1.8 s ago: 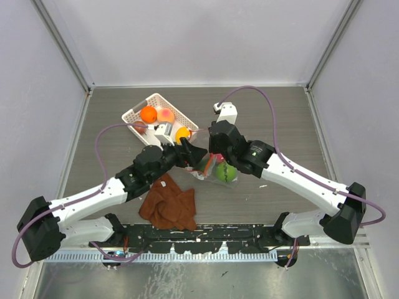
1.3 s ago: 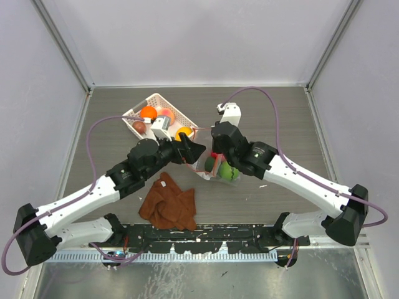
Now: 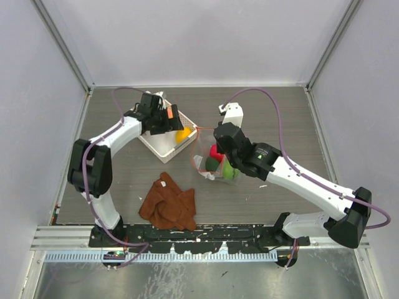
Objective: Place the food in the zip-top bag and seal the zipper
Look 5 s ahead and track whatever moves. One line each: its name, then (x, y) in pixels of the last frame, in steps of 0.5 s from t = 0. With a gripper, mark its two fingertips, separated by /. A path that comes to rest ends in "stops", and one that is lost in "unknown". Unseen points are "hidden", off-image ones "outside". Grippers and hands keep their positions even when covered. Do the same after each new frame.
yellow lemon: (183, 135) (179, 138) (177, 138) (172, 134) (170, 131) (179, 135) (194, 142) (202, 148) (207, 166) (209, 171) (209, 171)
robot's left gripper: (166, 132)/(183, 128) (172, 138)/(188, 135) (174, 137)/(187, 135) (167, 131)/(180, 129) (165, 129)/(178, 125) (174, 132)/(185, 128) (189, 141)/(201, 138) (197, 146)/(210, 143) (193, 146)/(212, 143) (169, 127)/(191, 126) (140, 122)/(163, 118)

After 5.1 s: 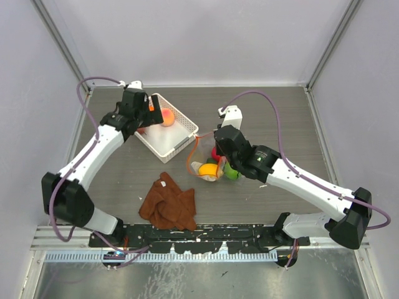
reddish-brown round fruit: (139, 127) (139, 127) (141, 130) (144, 133) (147, 136) (154, 136) (158, 140) (166, 135) (161, 139) stops
robot's left gripper: (138, 121)/(160, 117) (133, 116)/(153, 113) (133, 126)/(151, 124) (136, 130)/(153, 128) (140, 135)/(153, 133) (149, 132)/(160, 131) (157, 126)/(165, 125) (151, 132)/(170, 131) (155, 131)/(174, 130) (155, 138)/(174, 136) (155, 142)/(173, 141)

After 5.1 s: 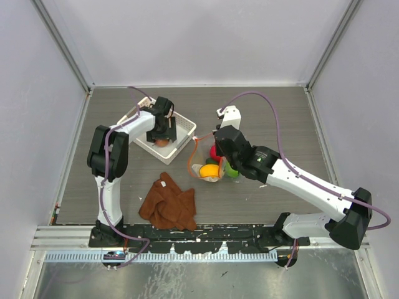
reddish-brown round fruit: (161, 140) (163, 137) (165, 134) hidden hidden hidden (201, 168) (201, 168) (202, 168) (202, 167) (216, 156)
red apple: (217, 153) (217, 153) (217, 153) (217, 153) (217, 153) (217, 152) (220, 152) (220, 152) (221, 152) (221, 151) (209, 148)
light green fruit: (232, 168) (232, 168) (232, 168) (232, 168) (232, 168) (232, 168) (233, 169) (233, 169) (233, 169) (232, 169) (216, 170)
robot's left gripper: (156, 142)/(172, 141) (158, 141)/(171, 139) (162, 134)/(176, 133) (175, 142)/(188, 143) (196, 151)/(208, 155) (198, 152)/(214, 157) (194, 151)/(213, 156) (183, 156)/(196, 157) (183, 167)/(189, 167) (189, 167)/(190, 167) (203, 149)/(203, 149)
robot's right gripper: (218, 139)/(219, 139) (218, 139)/(218, 139) (218, 139)/(218, 139) (217, 140)/(218, 140) (216, 140)/(217, 140) (216, 141)/(217, 141) (217, 141)/(217, 141) (216, 141)/(217, 141) (216, 141)/(217, 141) (218, 140)/(218, 140) (237, 137)/(237, 137)

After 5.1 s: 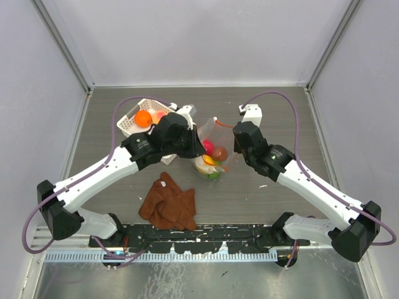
clear zip-top bag: (215, 149) (217, 150) (220, 151) (223, 152) (224, 155) stops
yellow lemon: (208, 164) (212, 169) (217, 168) (223, 168) (227, 171) stops
reddish-brown round fruit: (219, 154) (221, 155) (228, 153) (234, 152) (235, 153) (235, 153) stops
peach: (161, 119) (161, 119) hidden hidden (161, 119) (161, 119) (161, 119) (165, 121) (164, 122) (167, 120) (183, 127)
red apple: (206, 148) (211, 151) (218, 149) (225, 148) (225, 150) (224, 151) stops
light green fruit: (212, 170) (220, 173) (227, 172) (234, 170) (239, 170) stops
robot's left gripper: (204, 150)/(204, 150) (202, 147)/(203, 147) (201, 147)/(202, 147) (197, 148)/(202, 147) (169, 131)/(184, 128) (150, 129)/(168, 124) (152, 118)/(169, 117) (157, 119)/(174, 120) (157, 120)/(172, 120) (160, 118)/(176, 118) (180, 126)/(195, 132)
robot's right gripper: (239, 138)/(239, 138) (237, 135)/(237, 135) (240, 133)/(240, 133) (237, 134)/(237, 134) (235, 135)/(235, 135) (232, 134)/(233, 134) (228, 135)/(228, 135) stops

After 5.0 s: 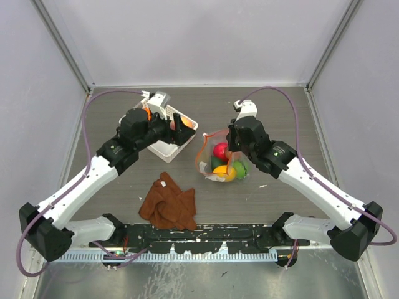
clear zip-top bag: (222, 156) (222, 157) (222, 158) (222, 158) (223, 158) (224, 157) (222, 156) (218, 152) (225, 156) (231, 159) (233, 159)
yellow lemon: (224, 173) (225, 174) (225, 174) (225, 174) (226, 174) (225, 174) (222, 174) (212, 171) (223, 175) (236, 175) (239, 173)
peach: (182, 126) (205, 146) (215, 156) (213, 164) (213, 167) (213, 167) (214, 164) (217, 155) (226, 158) (230, 160) (230, 160)
red apple: (221, 151) (222, 151) (223, 151) (224, 150) (224, 151) (224, 151) (220, 150) (211, 147) (225, 152) (231, 151) (229, 149)
light green fruit: (239, 169) (239, 169) (239, 170) (240, 170) (241, 170) (240, 170) (232, 172) (213, 174) (234, 177) (248, 172) (250, 167)
dark green avocado: (217, 162) (218, 163) hidden hidden hidden hidden hidden hidden (217, 158) (225, 165) (227, 166)
robot's left gripper: (179, 125)/(194, 130) (206, 141)/(218, 155) (213, 146)/(225, 159) (211, 141)/(228, 157) (190, 145)/(210, 153) (192, 161)/(201, 163) (203, 156)/(203, 156) (205, 145)/(206, 145) (205, 148)/(206, 148) (191, 139)/(203, 141) (153, 121)/(172, 118)
robot's right gripper: (228, 137)/(229, 137) (228, 137)/(228, 137) (228, 137)/(228, 137) (228, 138)/(228, 138) (228, 139)/(228, 139) (227, 139)/(228, 139) (234, 138)/(234, 138) (245, 140)/(245, 140) (244, 140)/(244, 140) (239, 138)/(239, 138) (237, 137)/(238, 137)

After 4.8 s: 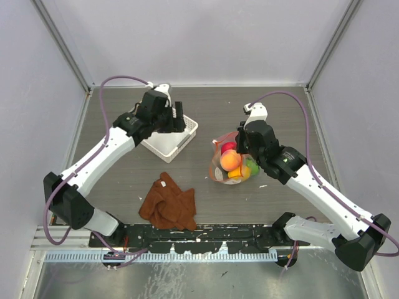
orange: hidden (145, 117) (146, 117) (148, 117) (156, 120) (170, 127) (194, 138) (211, 154) (221, 167) (222, 174) (222, 175)
robot's left gripper: (166, 126)/(184, 125) (141, 117)/(161, 112) (136, 116)/(155, 112) (140, 119)/(155, 116) (147, 124)/(162, 119) (163, 130)/(179, 127) (188, 140)/(204, 142) (210, 154)/(226, 160) (215, 161)/(231, 168) (214, 160)/(234, 168) (196, 157)/(215, 163)

